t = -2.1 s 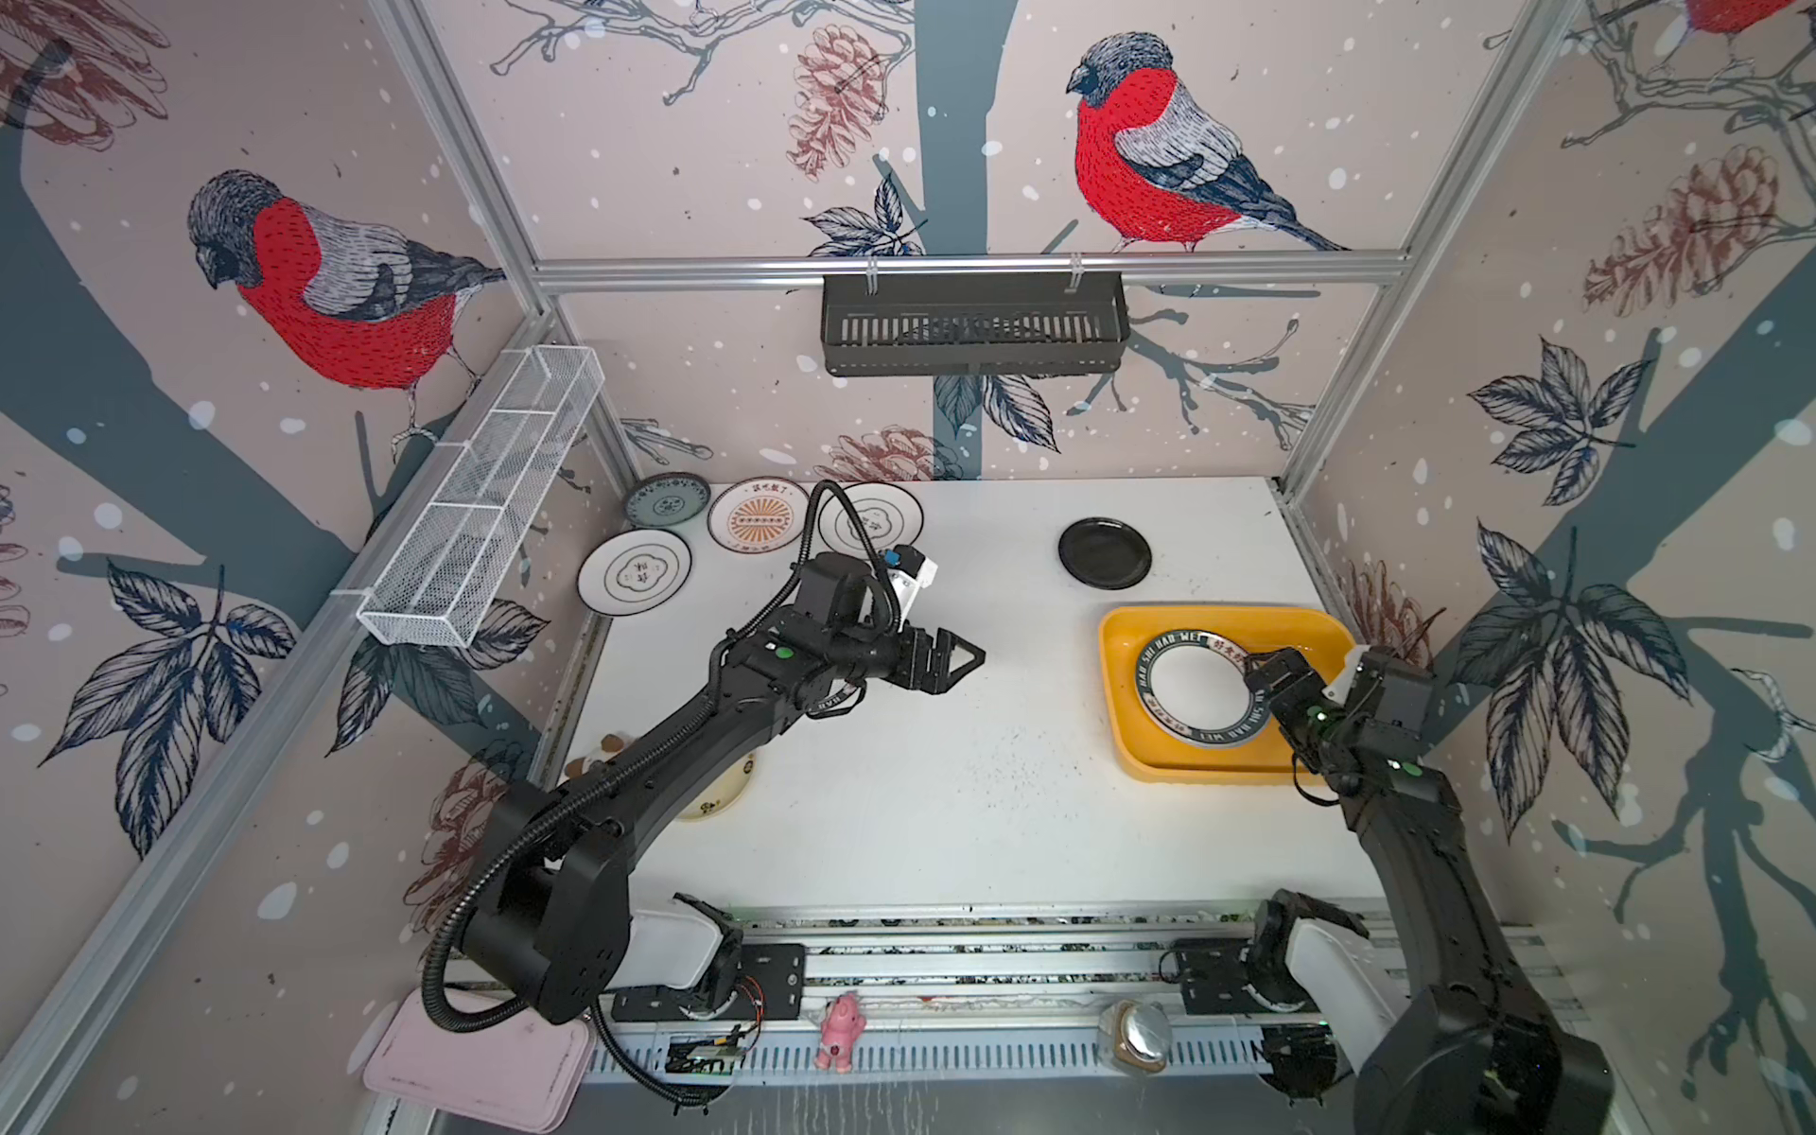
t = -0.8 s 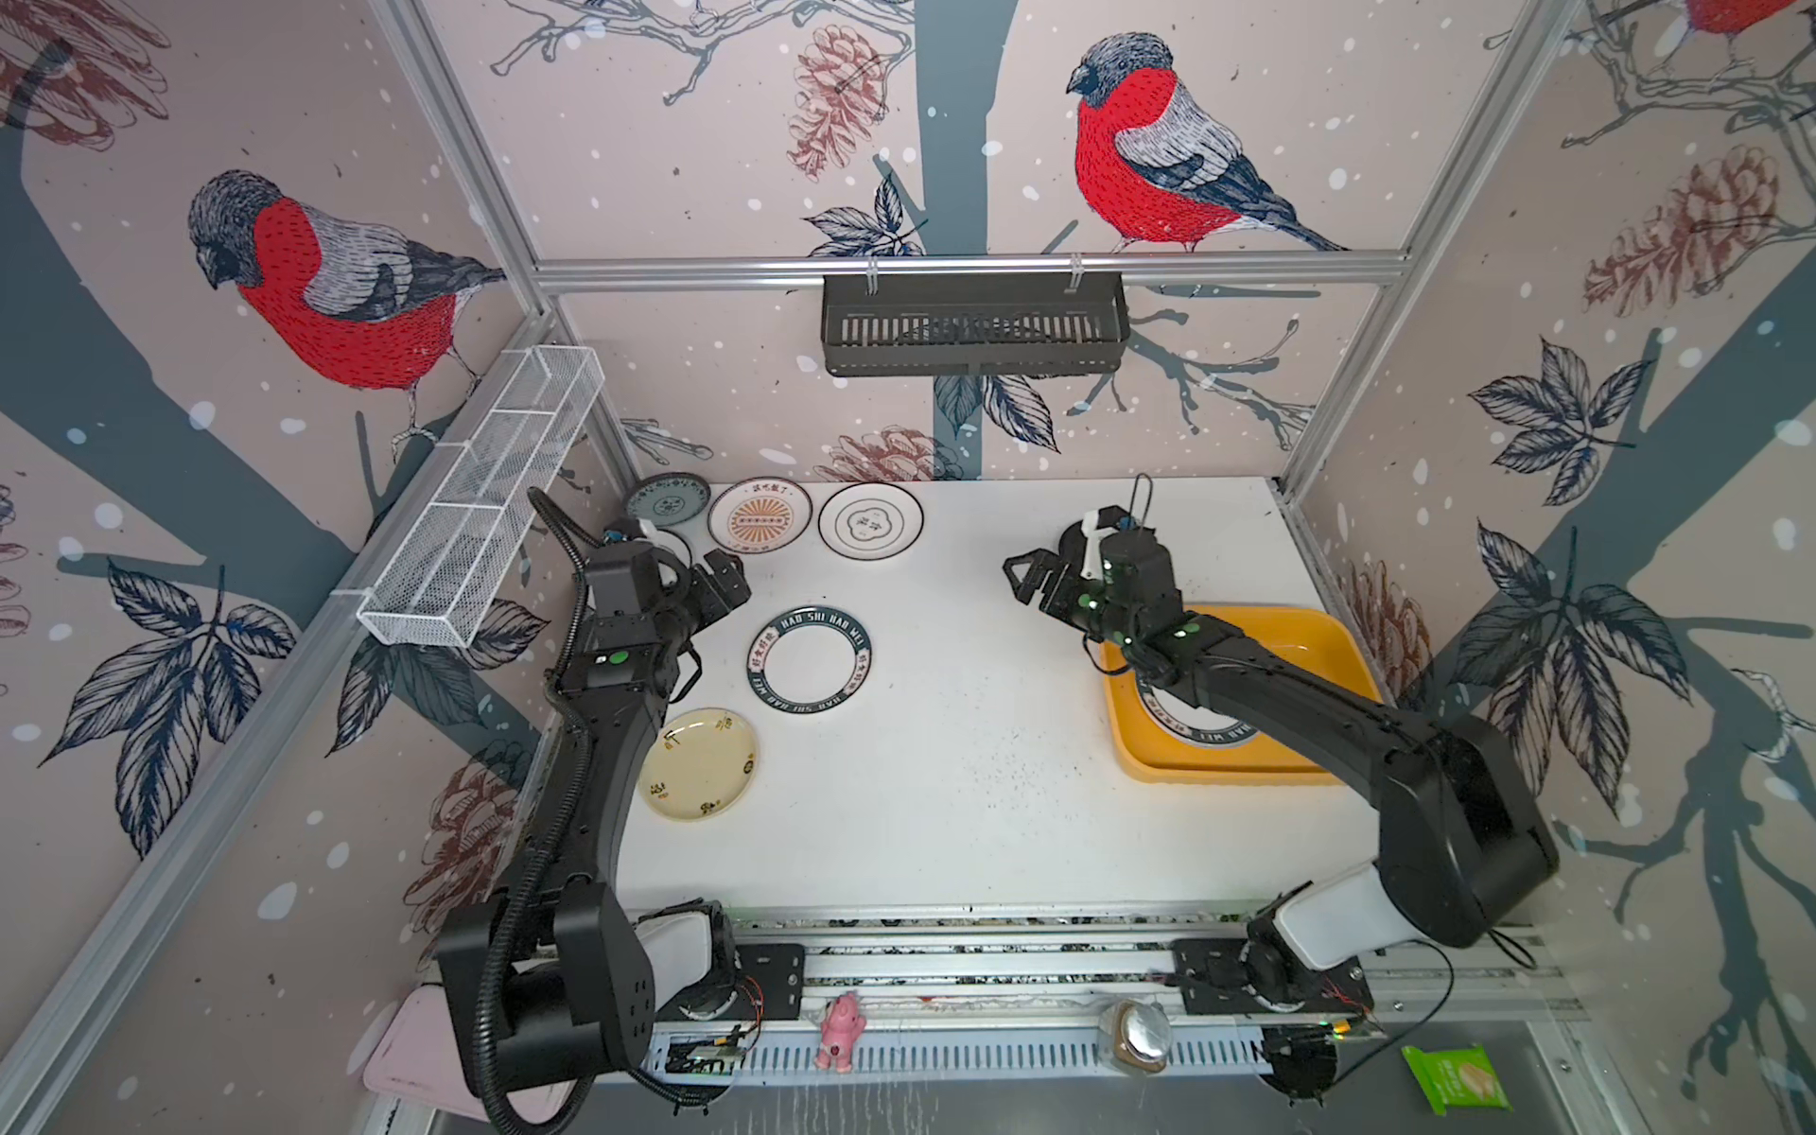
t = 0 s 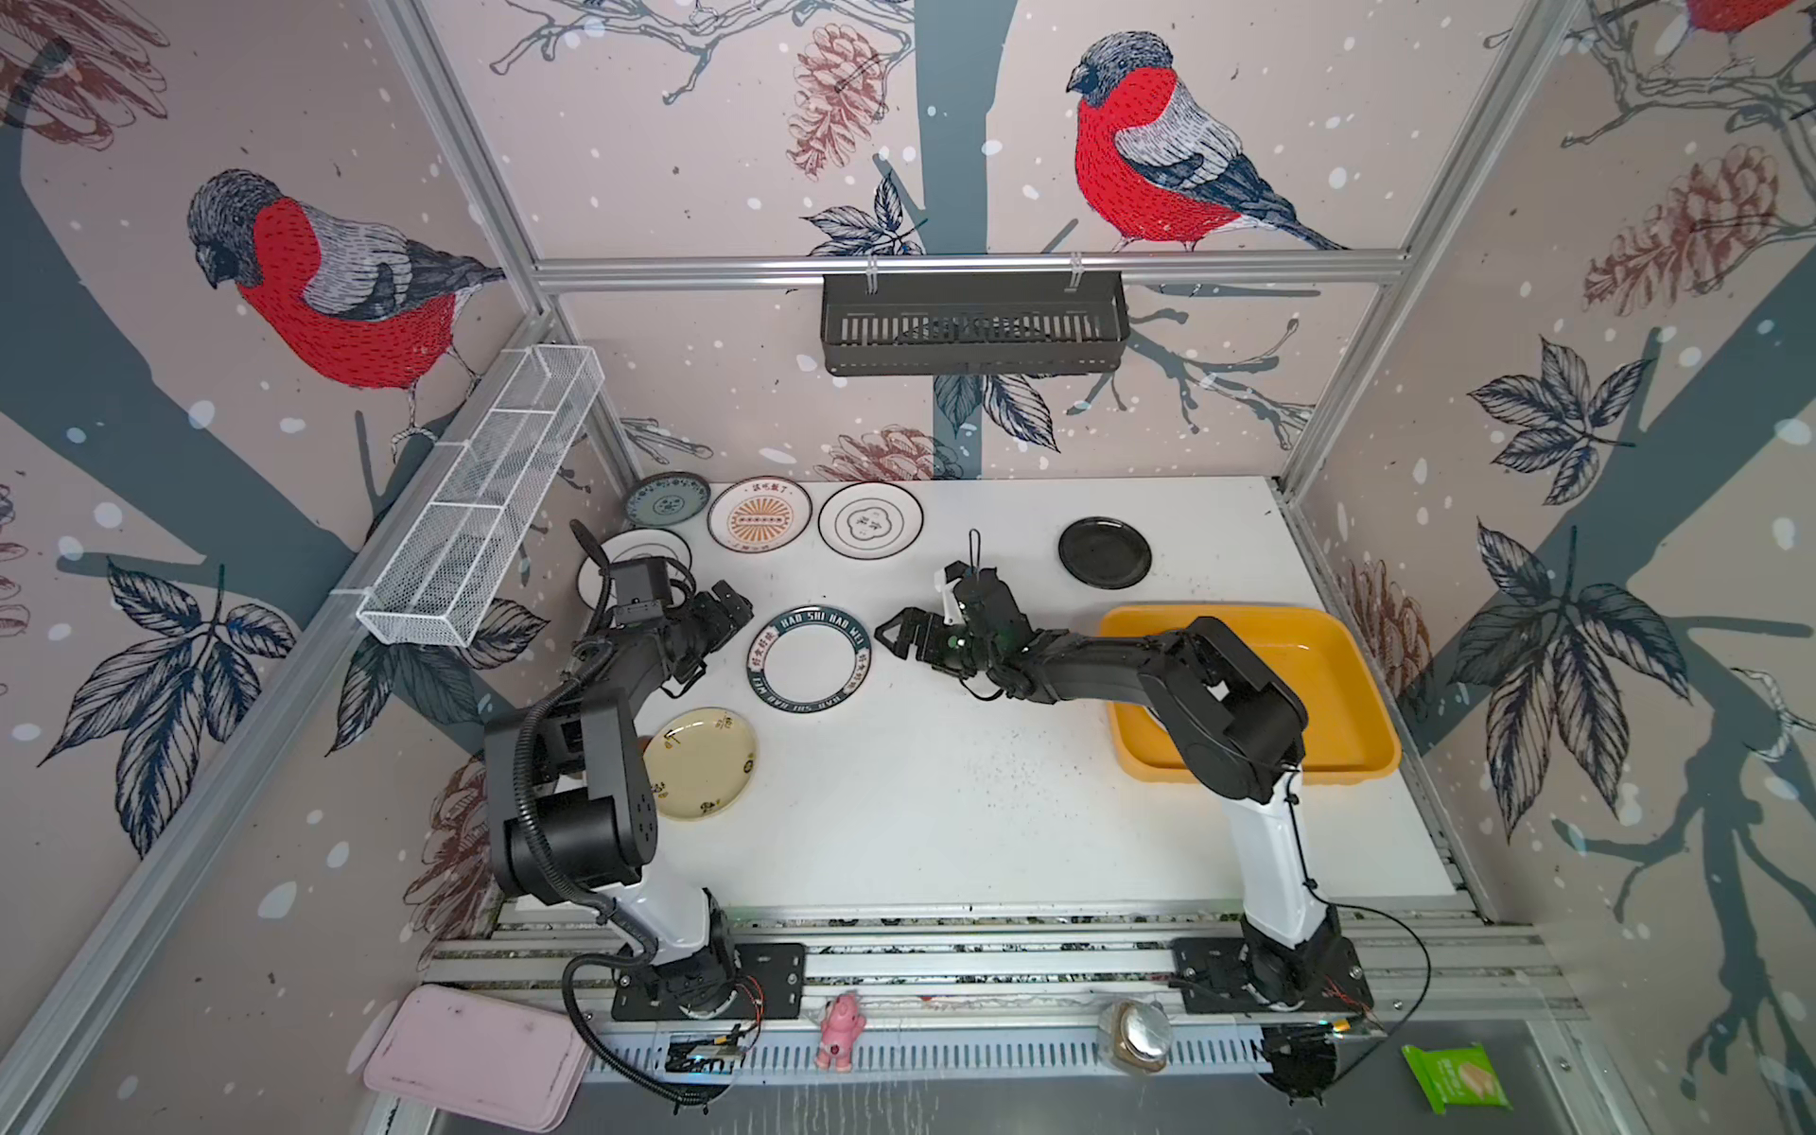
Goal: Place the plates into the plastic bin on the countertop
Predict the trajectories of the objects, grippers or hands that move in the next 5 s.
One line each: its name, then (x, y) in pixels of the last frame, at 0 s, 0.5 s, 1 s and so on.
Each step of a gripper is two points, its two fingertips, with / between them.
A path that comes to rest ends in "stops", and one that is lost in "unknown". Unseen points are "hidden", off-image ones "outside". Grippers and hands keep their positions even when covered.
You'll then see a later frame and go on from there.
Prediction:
white plate with green lettered rim: (809, 658) (809, 658) (817, 658) (827, 656) (850, 649) (903, 624) (967, 595) (1058, 596) (1136, 621) (1162, 637) (1187, 657)
robot's left gripper: (705, 647)/(748, 605) (727, 663)/(768, 620) (760, 664)/(804, 625) (771, 663)/(817, 627) (775, 658)/(820, 622) (763, 614)/(808, 580) (823, 587)/(865, 569) (913, 613)/(953, 618) (981, 656)/(1017, 683) stops
robot's right gripper: (879, 628)/(918, 645) (852, 640)/(889, 656) (846, 644)/(880, 659) (865, 658)/(877, 665) (886, 653)/(888, 654) (942, 614)/(943, 614) (1008, 597)/(1009, 598) (1118, 616)/(1119, 617) (1185, 650)/(1186, 651) (1200, 664)/(1201, 665) (1248, 684)/(1249, 685)

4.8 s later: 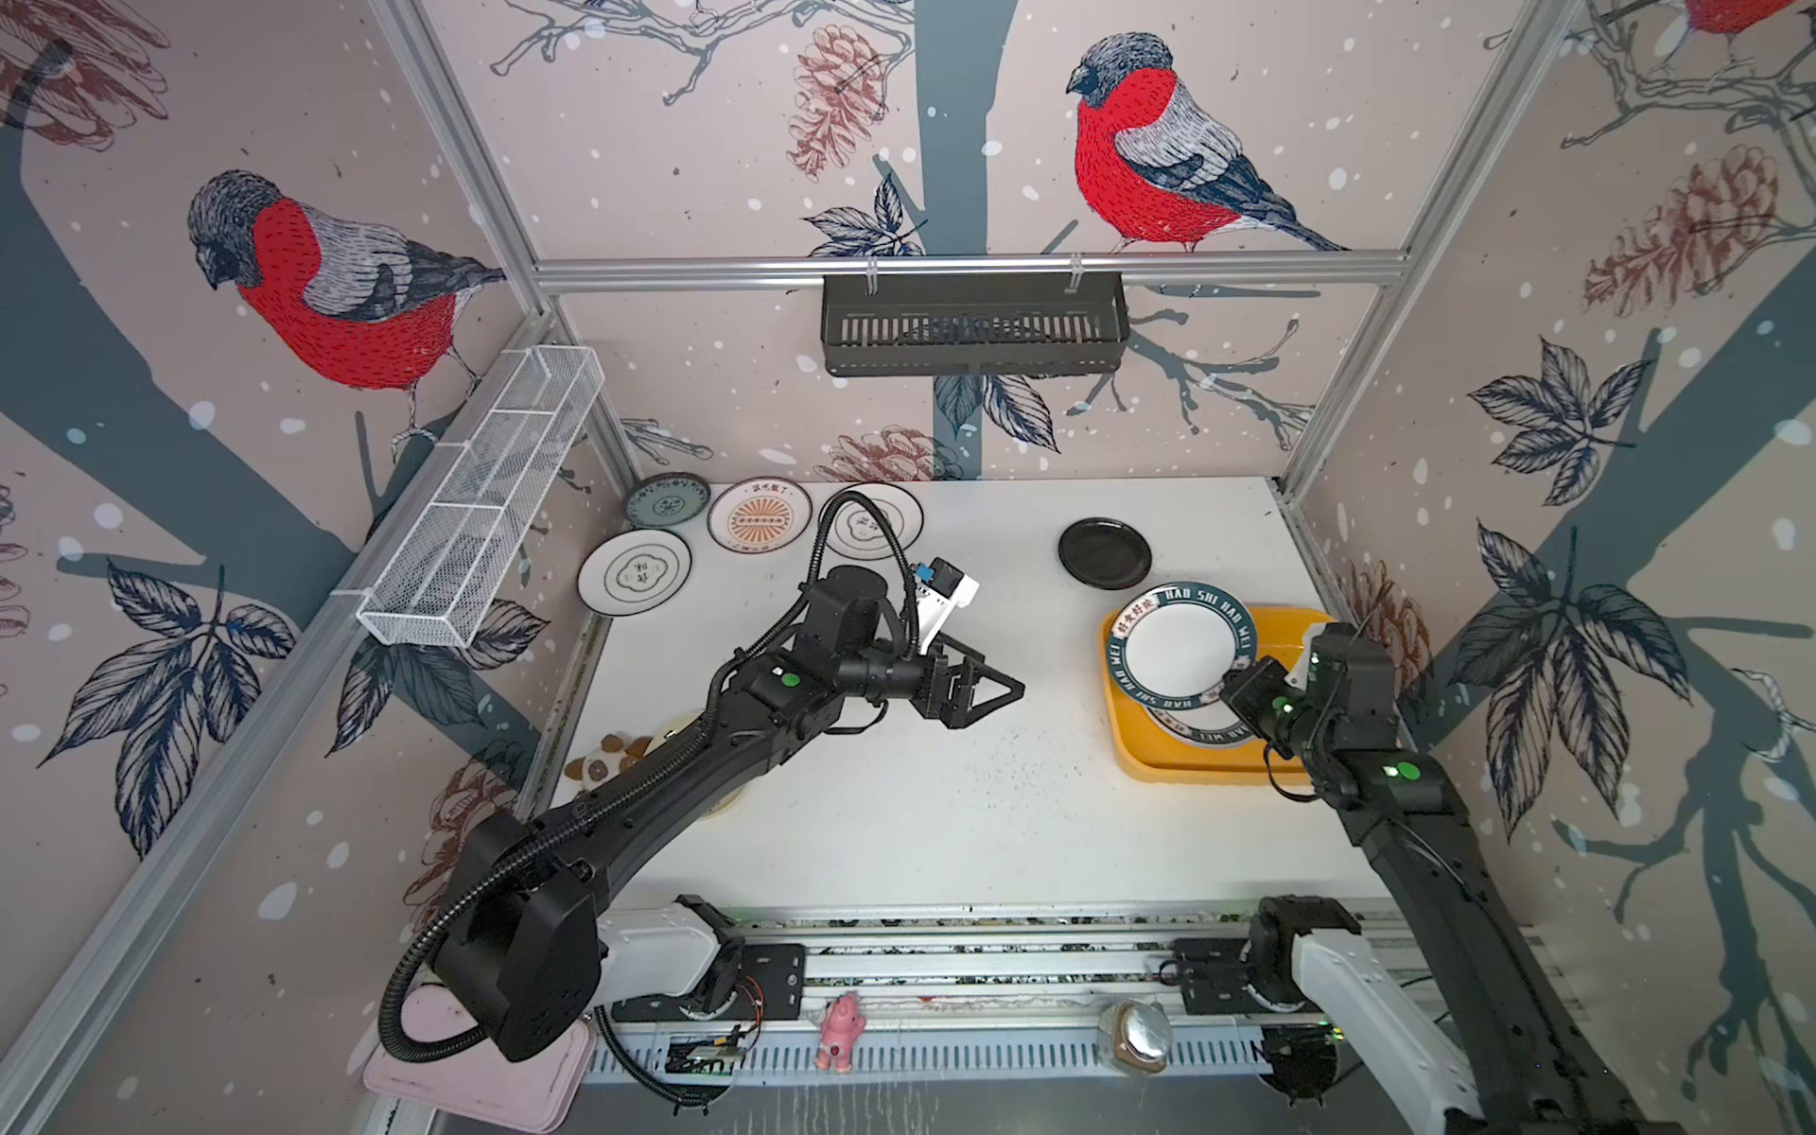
white plate with green lettered rim: (1180, 647) (1197, 673) stops
robot's left gripper: (986, 661)/(1022, 690) (982, 662)/(1020, 690) (980, 665)/(1019, 691) (977, 665)/(1019, 691) (972, 662)/(1016, 687) (885, 624)/(941, 625) (772, 616)/(836, 594) (722, 628)/(781, 595) (708, 644)/(759, 604) (718, 637)/(754, 592) (729, 589)/(752, 543)
robot's right gripper: (1226, 672)/(1227, 673) (1254, 696)/(1255, 697) (1243, 698)/(1244, 699) (1248, 705)/(1253, 713) (1246, 691)/(1268, 724) (1238, 641)/(1275, 683) (1121, 602)/(1168, 627) (1033, 572)/(1080, 588) (964, 586)/(1005, 597) (906, 606)/(943, 611) (898, 601)/(936, 593)

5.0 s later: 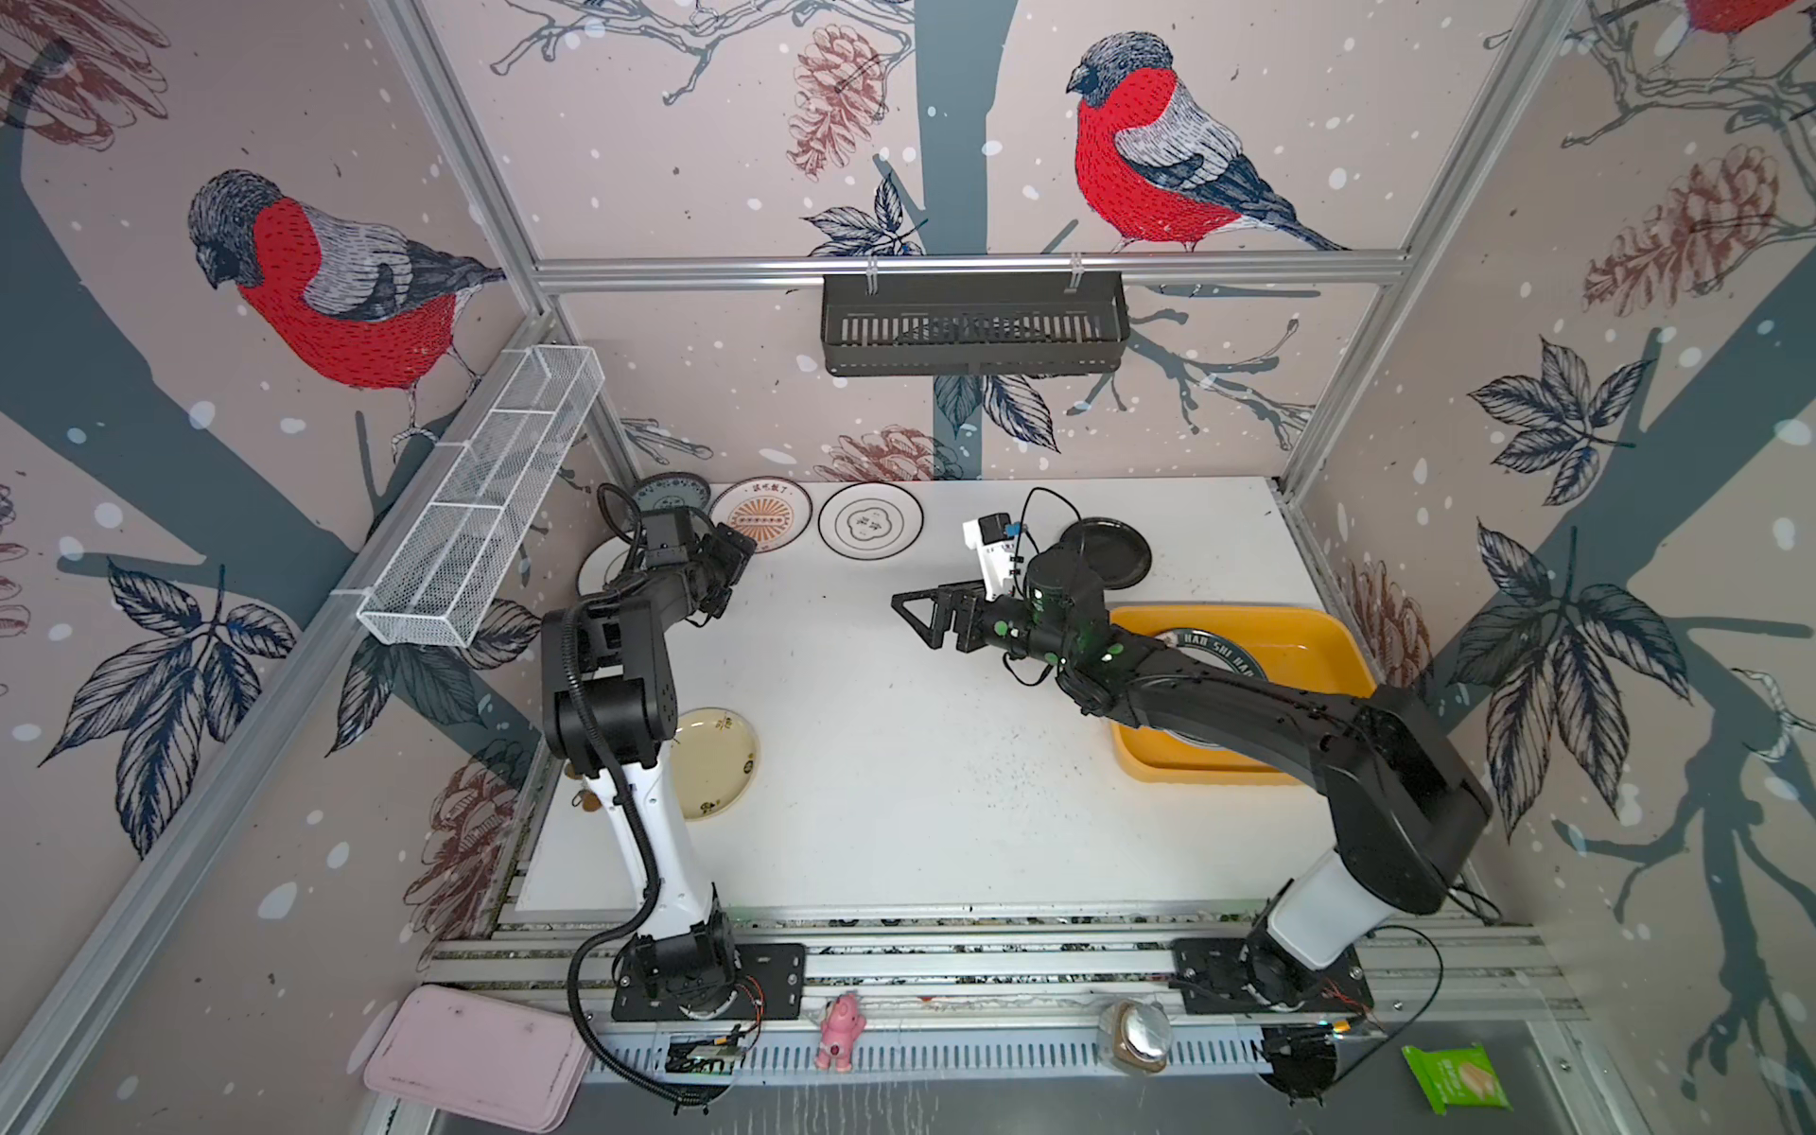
plate with orange sunburst pattern: (758, 514) (758, 514) (762, 511) (760, 520) (752, 527) (760, 528) (803, 553) (853, 586) (869, 593) (876, 604) (924, 607)
robot's left gripper: (730, 587)/(752, 541) (740, 561)/(753, 522) (744, 551)/(746, 539) (742, 555)/(742, 552) (726, 563)/(726, 560) (726, 563)/(727, 560) (757, 584)/(759, 582) (805, 614)/(807, 612) (816, 612)/(818, 610) (810, 625)/(829, 599) (811, 613)/(846, 589)
robot's right gripper: (896, 600)/(934, 591) (882, 600)/(922, 584) (889, 582)/(936, 569) (903, 587)/(951, 575) (932, 578)/(982, 570) (949, 586)/(996, 587) (944, 581)/(987, 584) (930, 593)/(963, 600) (917, 603)/(931, 607) (921, 605)/(922, 605) (966, 609)/(967, 610)

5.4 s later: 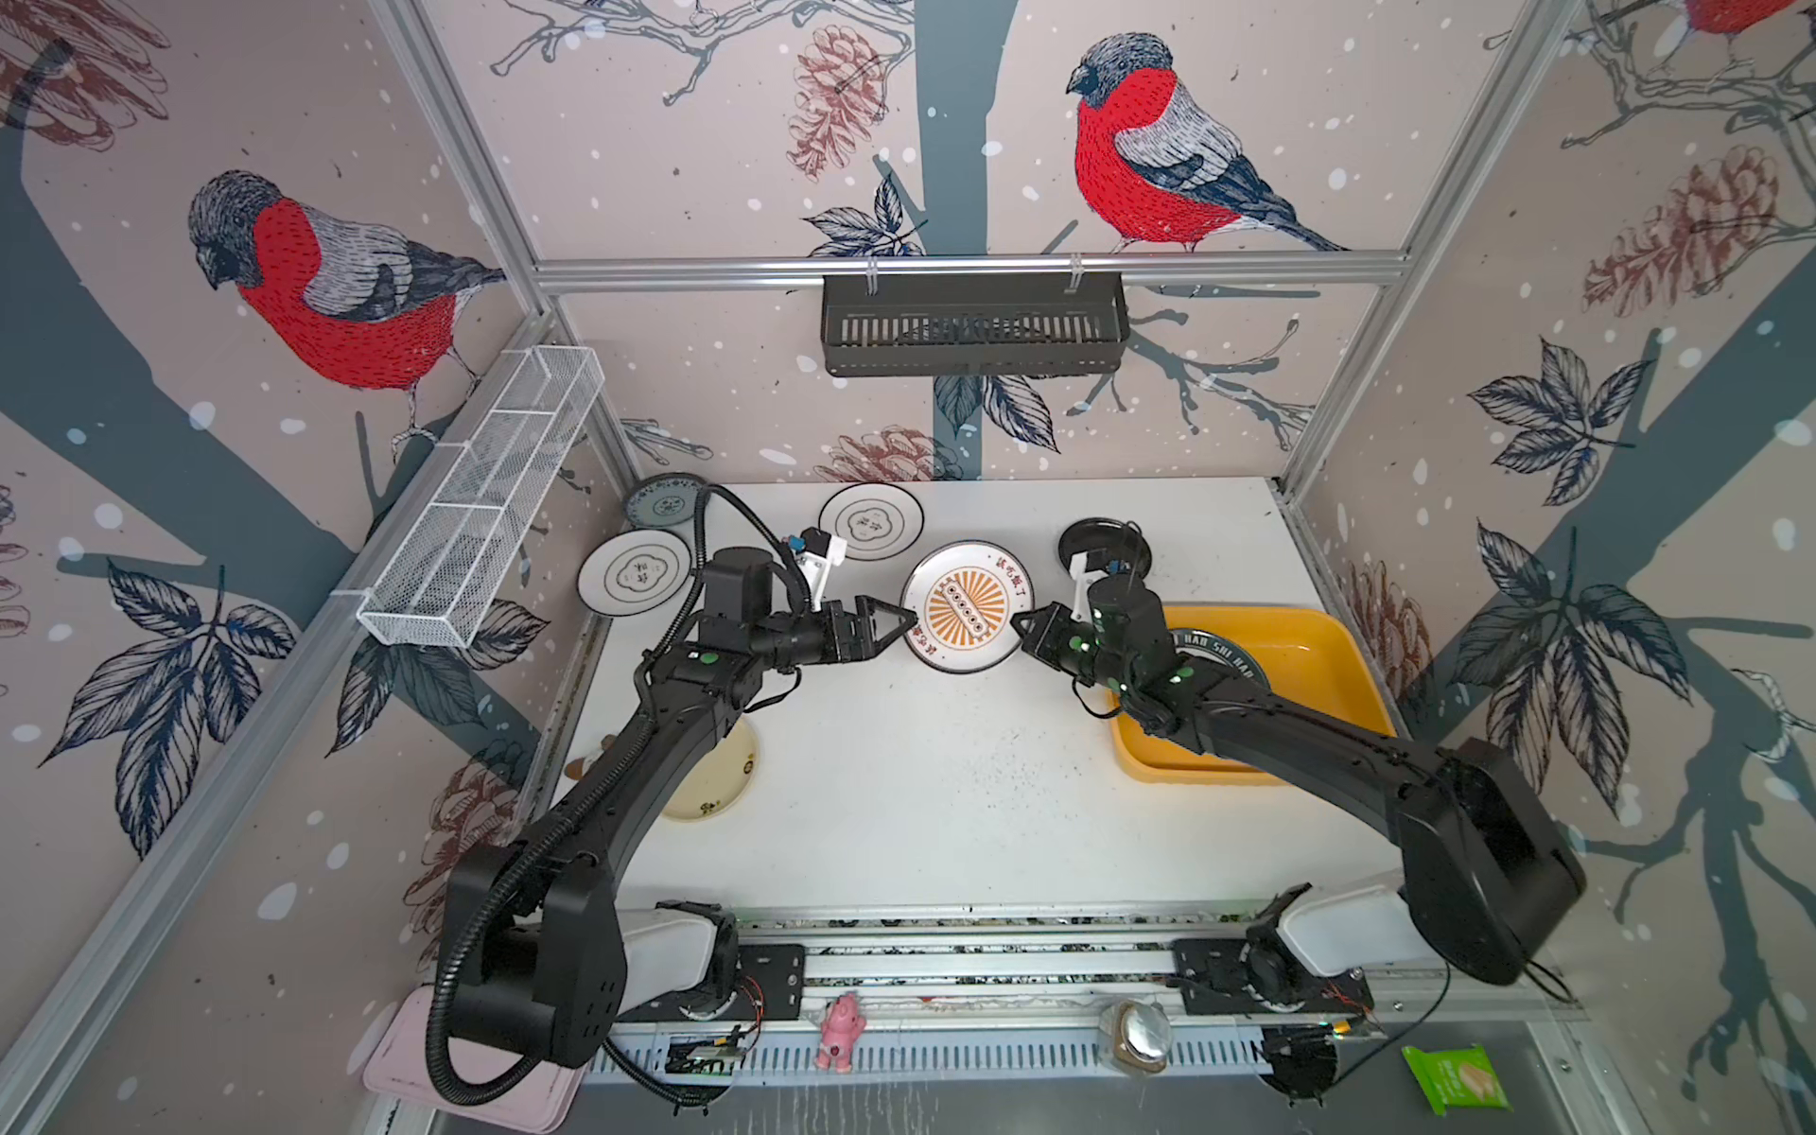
plate with orange sunburst pattern: (968, 607) (1041, 600) (1109, 621) (1176, 648) (1197, 682) stops
robot's left gripper: (875, 623)/(913, 617) (917, 642)/(953, 649) (953, 672)/(987, 685) stops
robot's right gripper: (1012, 615)/(1014, 616) (1083, 619)/(1084, 620) (1154, 643)/(1155, 644) (1215, 677)/(1216, 678) (1233, 711)/(1234, 712) (1237, 711)/(1238, 713) (1246, 712)/(1247, 713) (1246, 711)/(1247, 713) (1248, 709)/(1251, 716) (1251, 693)/(1263, 718) (1253, 685)/(1274, 725)

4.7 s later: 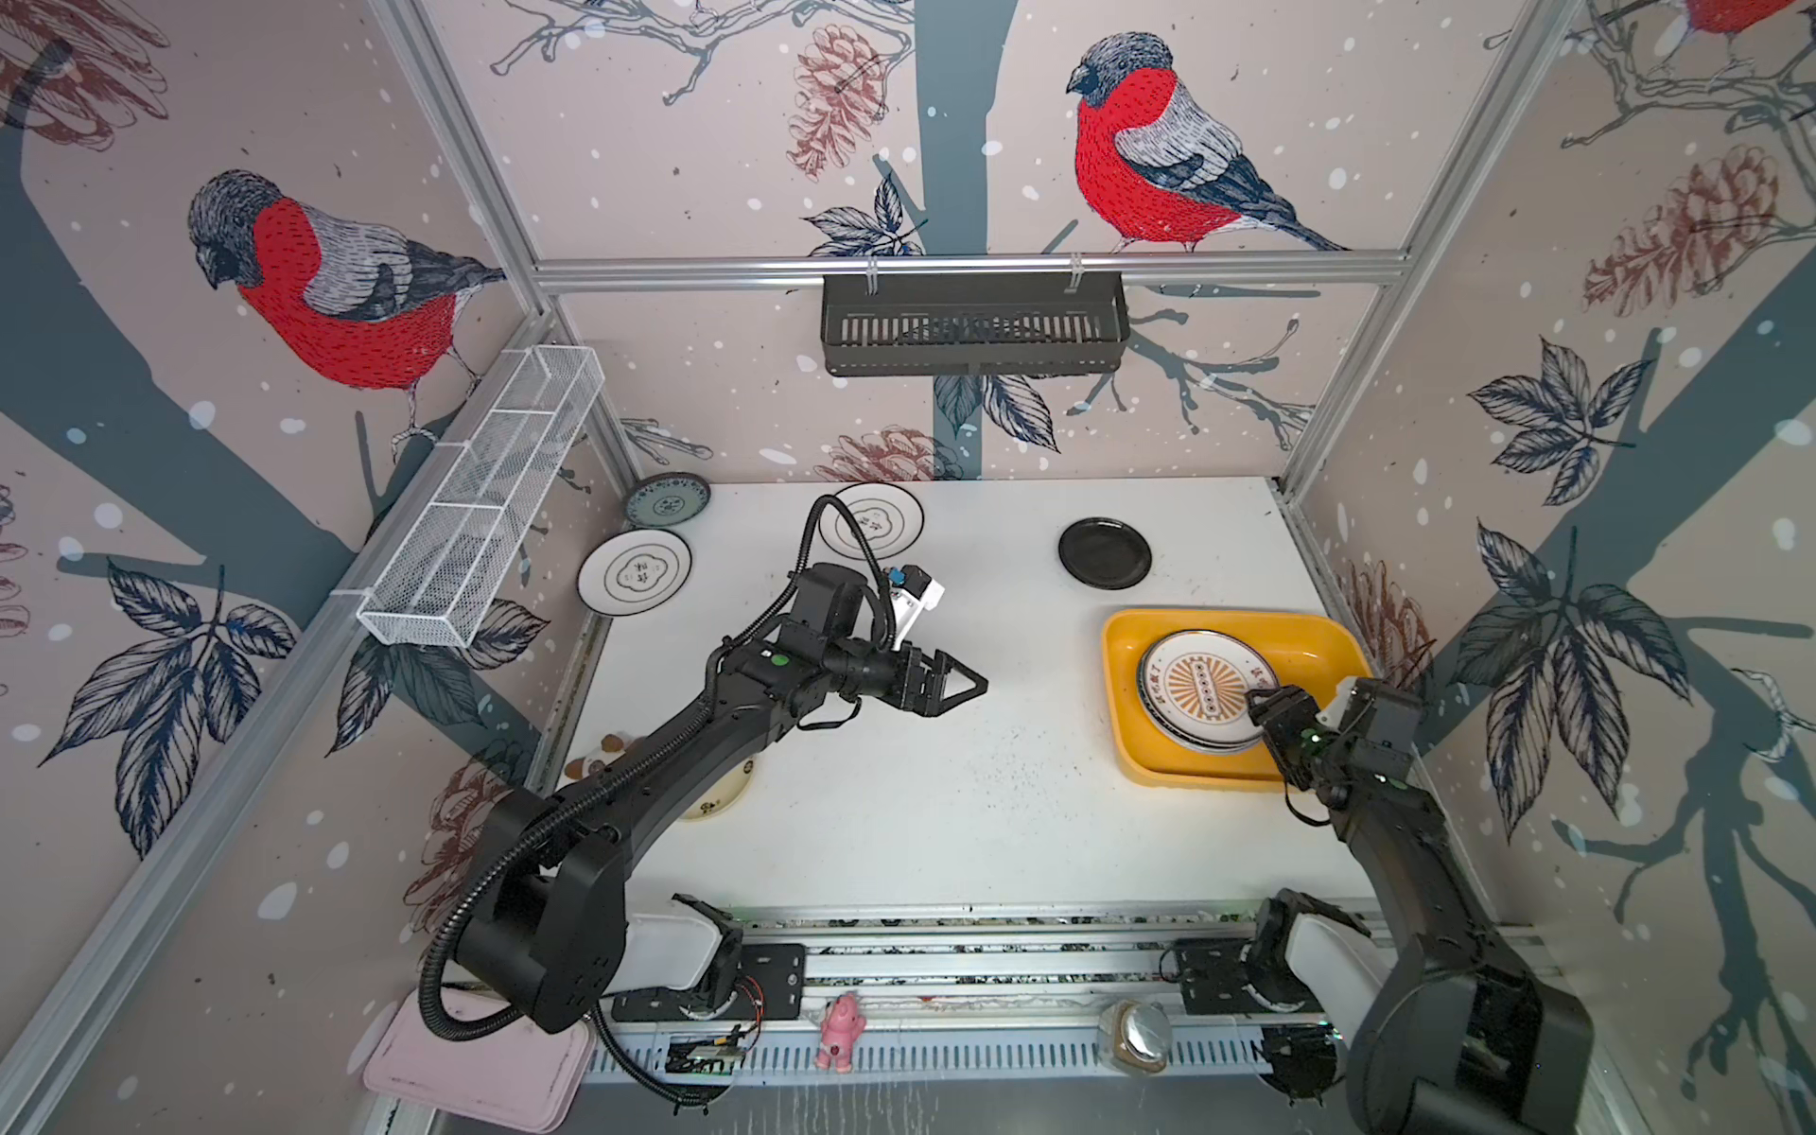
robot's left gripper: (945, 671)/(985, 686) (942, 669)/(984, 685) (936, 662)/(980, 678) (908, 655)/(962, 662) (877, 621)/(934, 604) (869, 617)/(926, 598) (858, 617)/(916, 597) (847, 616)/(904, 594) (831, 611)/(887, 586) (822, 612)/(876, 586) (808, 582)/(854, 551)
robot's right gripper: (1253, 690)/(1270, 724) (1255, 678)/(1280, 722) (1243, 631)/(1282, 680) (1178, 574)/(1222, 617) (1155, 523)/(1197, 563) (1171, 531)/(1214, 571) (1179, 527)/(1224, 566) (1187, 526)/(1232, 565) (1173, 509)/(1216, 548) (1140, 504)/(1181, 539) (1058, 487)/(1097, 515)

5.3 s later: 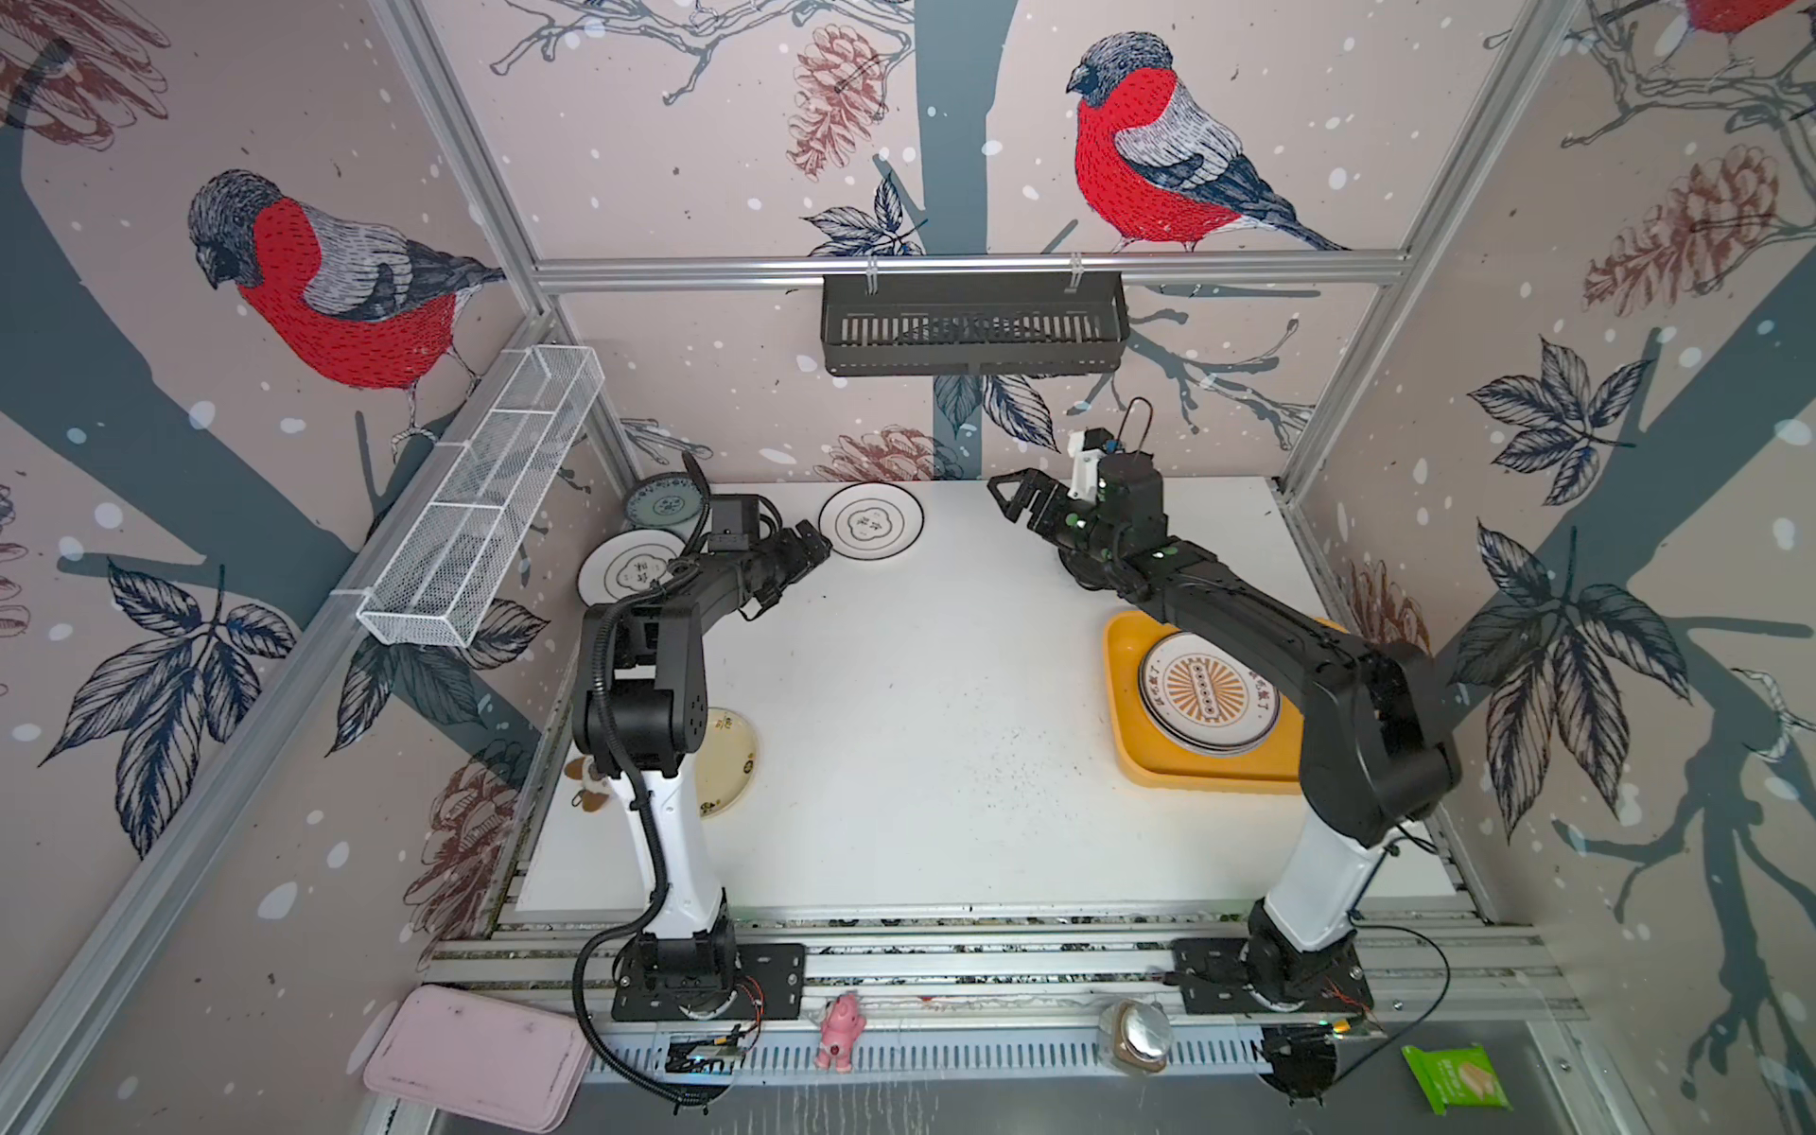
white plate with thin dark rim: (871, 519) (871, 519) (872, 519) (872, 522) (871, 527) (885, 525) (904, 557) (923, 589) (942, 616) (962, 627) (962, 627)
robot's left gripper: (790, 576)/(830, 543) (797, 558)/(829, 529) (828, 542)/(847, 523) (831, 543)/(833, 540) (825, 541)/(826, 539) (843, 529)/(845, 527) (846, 560)/(849, 558) (864, 594)/(866, 593) (881, 605)/(883, 604) (900, 616)/(902, 615) (894, 623)/(911, 613)
robot's right gripper: (993, 481)/(1031, 504) (938, 509)/(975, 527) (932, 514)/(970, 533) (943, 511)/(985, 534) (983, 515)/(1029, 542) (1020, 563)/(1068, 591) (1066, 587)/(1111, 614) (1058, 614)/(1102, 638) (1034, 625)/(1072, 645) (1023, 626)/(1035, 633) (1023, 632)/(1024, 633)

